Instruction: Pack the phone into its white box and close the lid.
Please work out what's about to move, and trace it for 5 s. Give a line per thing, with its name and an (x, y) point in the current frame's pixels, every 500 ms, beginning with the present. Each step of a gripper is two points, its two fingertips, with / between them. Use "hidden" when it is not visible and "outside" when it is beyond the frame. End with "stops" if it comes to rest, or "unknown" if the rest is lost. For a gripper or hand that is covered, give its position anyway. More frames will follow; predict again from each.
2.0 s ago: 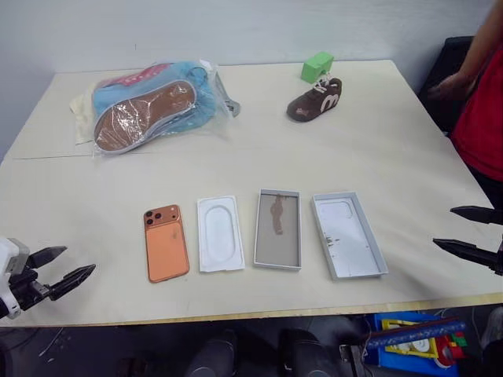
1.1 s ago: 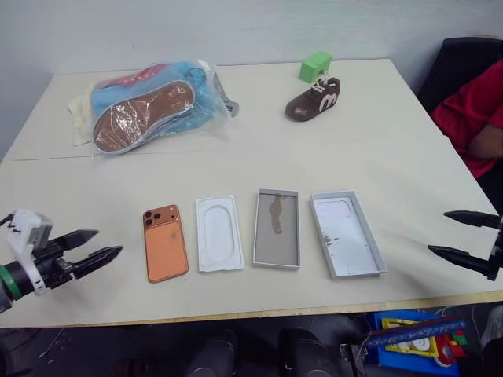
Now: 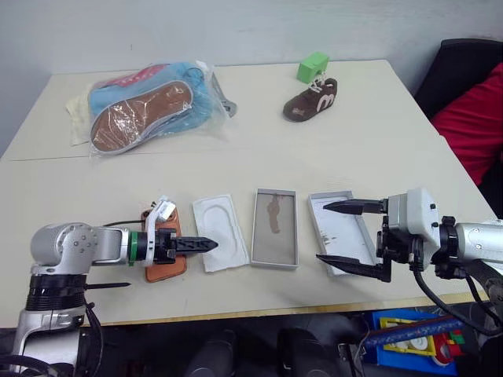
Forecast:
orange phone: (166, 243) (166, 243) (162, 243) (162, 243) (162, 243) (163, 242) (163, 242) (163, 242) (160, 244) (163, 243) (155, 247)
white insert tray: (220, 232) (227, 227) (210, 229) (209, 230) (223, 232) (260, 232) (264, 240) (274, 243) (269, 243) (270, 246) (262, 245)
box base with grey interior: (275, 229) (277, 229) (273, 229) (273, 233) (270, 246) (270, 244) (270, 244) (270, 244) (269, 245) (270, 247) (262, 246)
left gripper: (219, 244)/(211, 247) (214, 242)/(209, 244) (194, 244)/(190, 245) (192, 245)/(188, 247) (204, 247)/(200, 249) (243, 245)/(239, 247) (251, 254)/(247, 256) (259, 253)/(255, 254) (249, 251)/(235, 239) (219, 265)/(213, 227) (213, 262)/(204, 228)
right gripper: (316, 255)/(322, 207) (314, 267)/(321, 220) (299, 283)/(300, 246) (282, 280)/(281, 263) (279, 289)/(277, 284) (301, 307)/(295, 262) (321, 286)/(322, 238) (318, 284)/(321, 237) (301, 275)/(304, 228) (254, 239)/(253, 236) (254, 230)/(253, 227)

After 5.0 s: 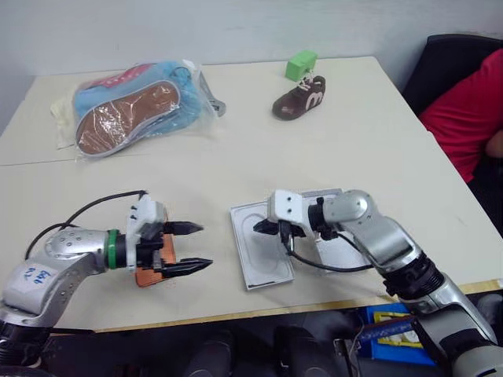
orange phone: (155, 247) (152, 247) (159, 246) (171, 242) (183, 238) (190, 236) (199, 247) (256, 236) (262, 242) (257, 242) (261, 243)
left gripper: (213, 262)/(204, 228) (116, 275)/(108, 276) (154, 256)/(145, 260) (178, 253)/(168, 257) (199, 250)/(188, 254) (209, 252)/(200, 255) (217, 273)/(208, 275) (276, 257)/(268, 259) (284, 265)/(274, 266) (287, 267)/(274, 267) (286, 279)/(276, 276)
right gripper: (254, 230)/(253, 227) (212, 236)/(212, 233) (207, 246)/(207, 243) (208, 247)/(208, 244) (211, 247)/(211, 244) (211, 247)/(211, 243) (251, 229)/(252, 216) (298, 263)/(303, 220) (298, 260)/(305, 219) (299, 261)/(307, 220) (298, 263)/(307, 223)

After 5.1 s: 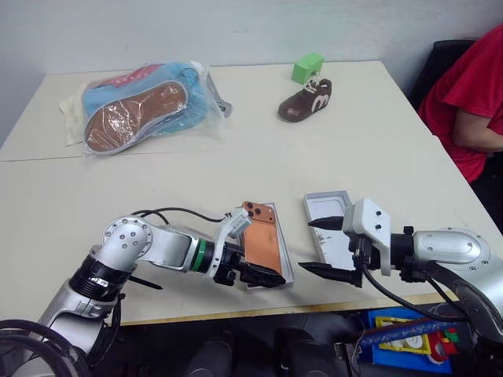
box base with grey interior: (264, 246) (266, 247) (266, 247) (267, 247) (263, 248) (260, 248) (259, 248) (263, 248) (270, 247) (277, 247) (280, 248)
white box lid with phone picture: (341, 233) (341, 233) (339, 231) (336, 229) (279, 231) (218, 238) (203, 240) (235, 241) (273, 243) (278, 243) (279, 243)
left gripper: (286, 281)/(277, 278) (259, 284)/(244, 264) (234, 272)/(228, 241) (222, 263)/(222, 221) (200, 258)/(198, 228) (174, 249)/(172, 236) (182, 239)/(182, 236) (220, 230)/(219, 227) (246, 228)/(245, 225) (254, 231)/(253, 229) (271, 232)/(270, 229)
right gripper: (298, 263)/(307, 224) (298, 263)/(309, 224) (308, 253)/(318, 230) (317, 240)/(323, 236) (266, 237)/(270, 236) (207, 236)/(211, 237) (194, 237)/(198, 239) (237, 244)/(242, 241) (290, 264)/(295, 252) (287, 284)/(288, 281) (285, 281)/(285, 278)

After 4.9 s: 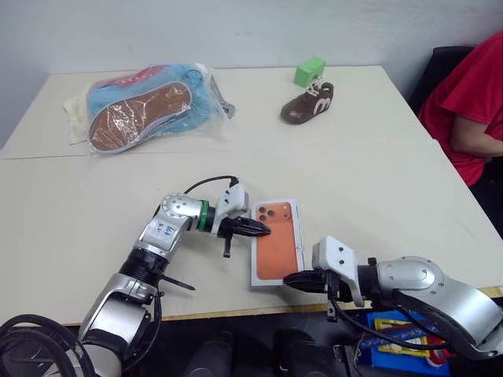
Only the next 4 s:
box base with grey interior: (279, 247) (284, 248) (298, 252) (292, 254) (294, 255) (296, 256) (303, 260) stops
white box lid with phone picture: (277, 242) (283, 245) (297, 248) (290, 251) (292, 251) (296, 253) (304, 257) stops
left gripper: (271, 232)/(270, 229) (270, 228)/(270, 225) (273, 240)/(272, 237) (259, 233)/(259, 231) (280, 240)/(279, 236) (274, 238)/(273, 236) (275, 246)/(275, 241) (258, 254)/(260, 242) (233, 260)/(237, 239)
right gripper: (283, 281)/(283, 278) (293, 281)/(293, 279) (325, 264)/(326, 262) (314, 266)/(314, 264) (319, 266)/(319, 264) (320, 266)/(320, 264) (323, 266)/(324, 262) (325, 271)/(328, 262) (345, 274)/(351, 256)

